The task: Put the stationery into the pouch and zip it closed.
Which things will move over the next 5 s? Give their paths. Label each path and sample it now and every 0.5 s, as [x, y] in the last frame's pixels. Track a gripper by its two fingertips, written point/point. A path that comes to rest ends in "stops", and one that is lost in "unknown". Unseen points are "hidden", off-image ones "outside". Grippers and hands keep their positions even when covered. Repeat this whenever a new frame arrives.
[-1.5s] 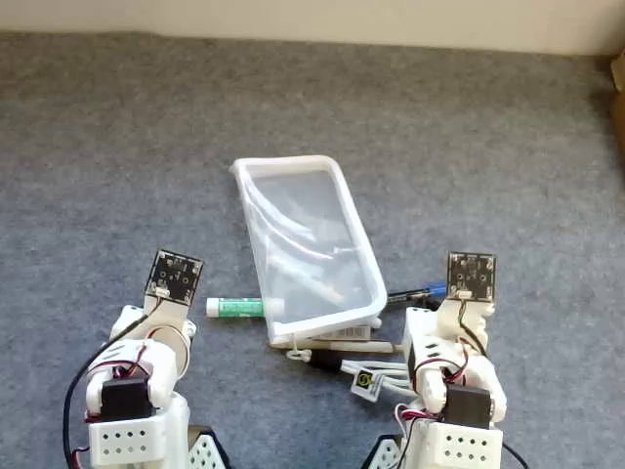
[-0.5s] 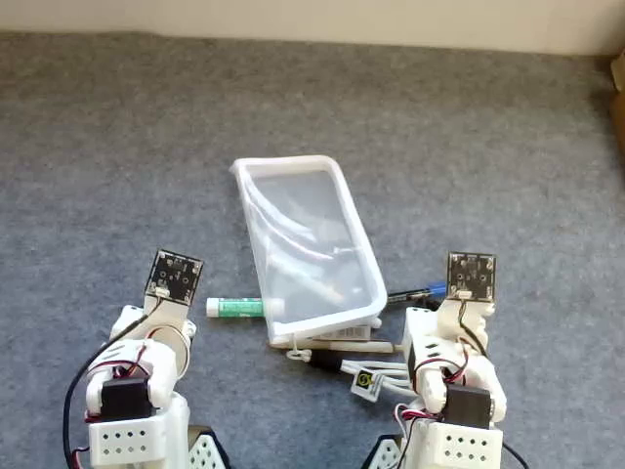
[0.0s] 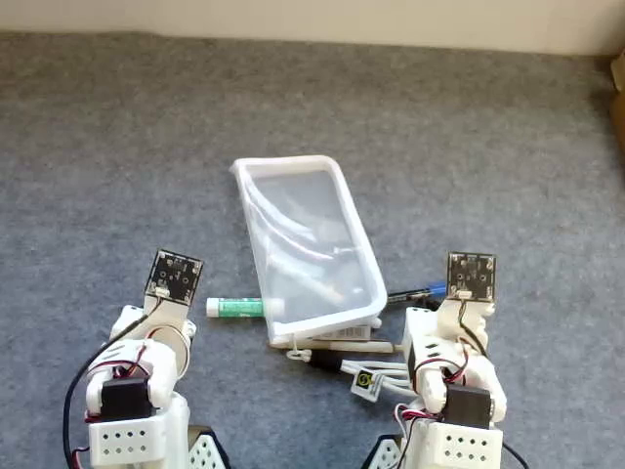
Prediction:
coiled white cable zipper pull: [366, 376] [366, 376] [366, 376] [366, 376] [366, 376] [366, 376] hidden hidden hidden hidden [324, 350]
left gripper: [162, 327]/[172, 330] [161, 322]/[171, 325] [159, 316]/[170, 319] [158, 311]/[169, 314] [147, 308]/[165, 310] [137, 305]/[160, 307] [137, 305]/[164, 306] [137, 305]/[164, 306] [136, 307]/[166, 306] [134, 311]/[170, 308] [140, 304]/[206, 298]
right gripper: [427, 301]/[438, 301] [424, 301]/[436, 301] [422, 302]/[433, 300] [419, 302]/[431, 300] [378, 319]/[394, 311] [337, 335]/[357, 322] [324, 361]/[348, 341] [323, 369]/[342, 349] [321, 367]/[334, 351] [316, 360]/[327, 348] [303, 339]/[313, 329]

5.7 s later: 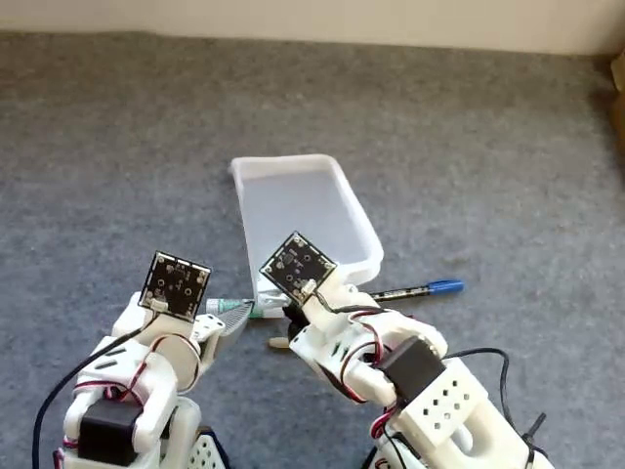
translucent white zipper pouch: [303, 228] [298, 227] [294, 222] [290, 218] [286, 215] [282, 213] [280, 212] [278, 211] [284, 225] [274, 235] [240, 240]
coiled white cable zipper pull: [320, 342] [320, 342] [323, 342] [327, 342] [336, 339] [369, 324] [387, 314] [396, 307] [384, 328] [368, 341] [347, 342]
left gripper: [176, 298]/[253, 302] [180, 295]/[255, 302] [186, 285]/[239, 290] [192, 276]/[223, 277] [197, 267]/[210, 267] [194, 265]/[206, 263] [191, 264]/[203, 262] [187, 264]/[200, 262] [190, 270]/[202, 269] [182, 276]/[194, 275] [158, 282]/[170, 281]
right gripper: [290, 317]/[300, 308] [289, 316]/[299, 307] [292, 316]/[302, 308] [295, 317]/[305, 308] [304, 316]/[314, 307] [336, 307]/[346, 298] [354, 298]/[366, 289] [364, 289]/[376, 280] [350, 312]/[369, 298] [344, 320]/[368, 305] [351, 308]/[376, 295]

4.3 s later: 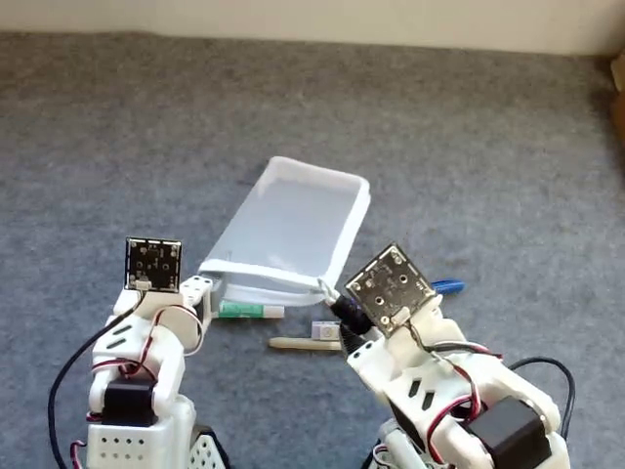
translucent white zipper pouch: [287, 234] [254, 238] [220, 242] [206, 245] [205, 247] [204, 248] [204, 248] [204, 248] [204, 248] [206, 245] [214, 242]
coiled white cable zipper pull: [376, 340] [356, 342] [335, 343] [326, 344] [325, 343] [323, 343] [322, 345] [322, 347] [321, 348] [319, 346] [312, 331]
blue and black marker: [401, 294] [401, 294] [401, 294] [401, 294] [401, 294] [404, 297] [415, 313] [426, 328] [430, 325] [415, 300] [401, 260]
pastel blue and pink pen: [320, 301] [319, 295] [318, 290] [317, 287] [317, 287] [318, 288] [319, 294] [320, 299] stops
left gripper: [191, 274]/[203, 273] [168, 279]/[179, 279] [144, 285]/[155, 285] [134, 288]/[145, 288] [133, 290]/[144, 290] [132, 291]/[143, 291] [132, 291]/[143, 291] [132, 291]/[143, 291] [131, 290]/[142, 290] [130, 286]/[140, 286] [137, 266]/[147, 266]
right gripper: [341, 325]/[365, 309] [348, 313]/[373, 299] [355, 300]/[381, 289] [358, 298]/[382, 285] [358, 303]/[379, 283] [360, 307]/[378, 284] [368, 310]/[382, 292] [377, 313]/[387, 301] [384, 299]/[394, 290] [390, 271]/[401, 264] [387, 237]/[400, 232]

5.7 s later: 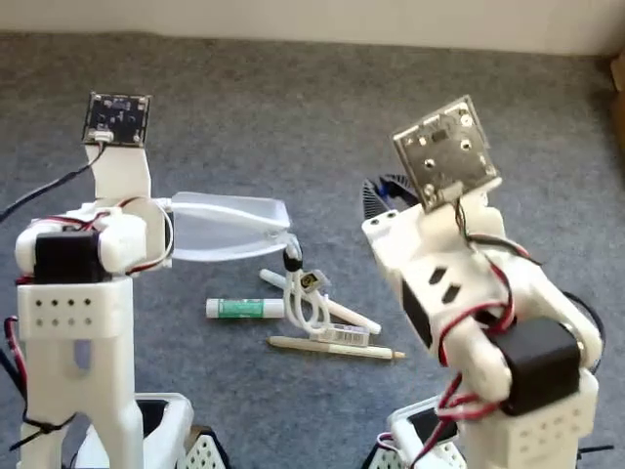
translucent white zipper pouch: [228, 227] [221, 209] [221, 194] [223, 193] [223, 193] [223, 193] [216, 191] [201, 186] [165, 183] [117, 198] [113, 199]
coiled white cable zipper pull: [307, 292] [301, 266] hidden hidden hidden hidden hidden [286, 229] [255, 226] [209, 232] [205, 233]
blue and black marker: [380, 200] [301, 191] [246, 168] [228, 166] [225, 173] [234, 192] hidden hidden hidden [131, 201] [127, 202]
left gripper: [154, 217]/[164, 217] [150, 209]/[160, 209] [152, 194]/[162, 194] [152, 193]/[162, 193] [152, 193]/[162, 193] [152, 193]/[162, 193] [144, 193]/[154, 193] [127, 192]/[137, 191] [95, 194]/[104, 192] [46, 208]/[56, 205] [42, 209]/[52, 206]
right gripper: [366, 180]/[382, 176] [295, 172]/[309, 162] [232, 150]/[245, 139] [205, 147]/[218, 137] [201, 153]/[217, 142] [209, 172]/[233, 146] [234, 190]/[259, 167] [264, 209]/[283, 200] [283, 254]/[300, 241] [290, 283]/[313, 261] [281, 294]/[301, 271]

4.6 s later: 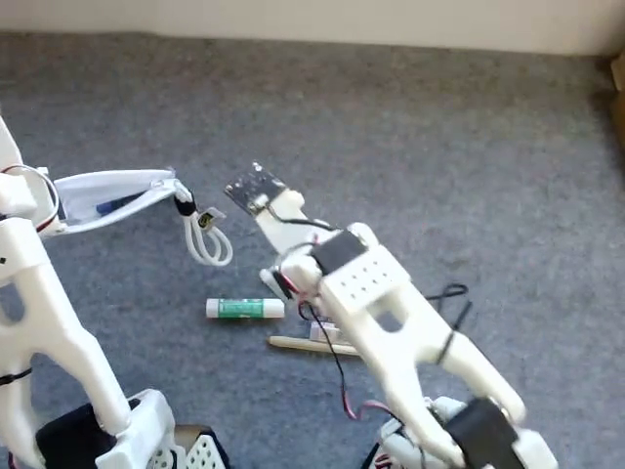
translucent white zipper pouch: [113, 199] [113, 199] [111, 202] [118, 204] [137, 206] [195, 210] [212, 214] [212, 219] stops
coiled white cable zipper pull: [205, 233] [205, 233] [181, 253] [199, 239] [229, 233] [293, 254] [302, 261] [296, 266] [291, 271] stops
blue and black marker: [127, 202] [127, 202] [122, 202] [126, 202] [143, 204] [202, 211] [220, 215] [219, 219] stops
pastel blue and pink pen: [320, 301] [320, 301] [320, 301] [319, 300] [326, 294] [358, 271] [364, 251] [347, 212] [327, 180] [293, 179] [253, 181]
left gripper: [42, 209]/[52, 206] [42, 209]/[52, 206] [42, 210]/[52, 207] [50, 211]/[59, 209] [68, 212]/[78, 210] [124, 212]/[133, 211] [142, 215]/[151, 214] [142, 220]/[151, 219] stops
right gripper: [289, 291]/[312, 267] [279, 295]/[298, 273] [281, 295]/[293, 280] [285, 288]/[296, 276] [296, 273]/[308, 263] [337, 234]/[350, 227] [346, 213]/[362, 207] [329, 185]/[350, 180] [308, 162]/[334, 156] [271, 160]/[296, 152] [228, 165]/[254, 154]

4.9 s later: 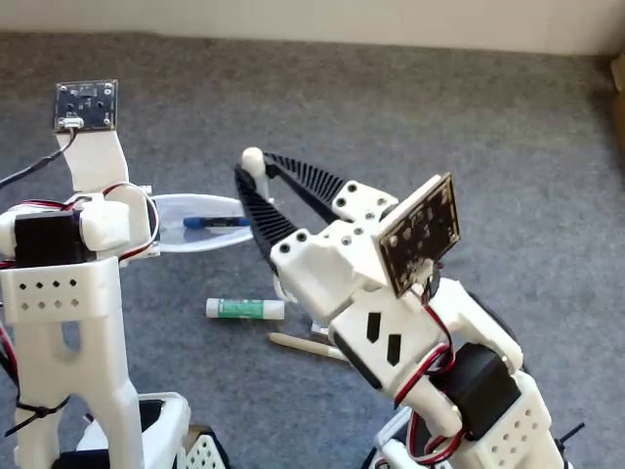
translucent white zipper pouch: [212, 223] [212, 223] [212, 223] [212, 223] [212, 224] [196, 215] [186, 212] [181, 210] stops
coiled white cable zipper pull: [291, 271] hidden hidden hidden hidden [285, 260] [273, 256] [267, 254] [266, 252] [249, 254] [244, 250]
blue and black marker: [219, 223] [219, 223] [219, 223] [219, 223] [219, 223] [202, 213] [191, 210] [186, 209] stops
pastel blue and pink pen: [261, 181] [224, 184] [186, 188] [201, 207] [215, 226] [190, 219] [181, 216] [176, 215] stops
left gripper: [142, 224]/[151, 223] [142, 224]/[151, 223] [142, 224]/[151, 223] [142, 224]/[151, 223] [142, 224]/[151, 223] [125, 219]/[135, 217] [115, 219]/[125, 217] [111, 218]/[120, 216] stops
right gripper: [236, 164]/[263, 153] [197, 169]/[222, 155] [158, 173]/[181, 156] [170, 197]/[195, 173] [183, 221]/[209, 191] [242, 227]/[267, 195] [295, 264]/[316, 244] [319, 300]/[340, 284] [325, 337]/[347, 317] [327, 345]/[346, 321] [329, 345]/[344, 323]

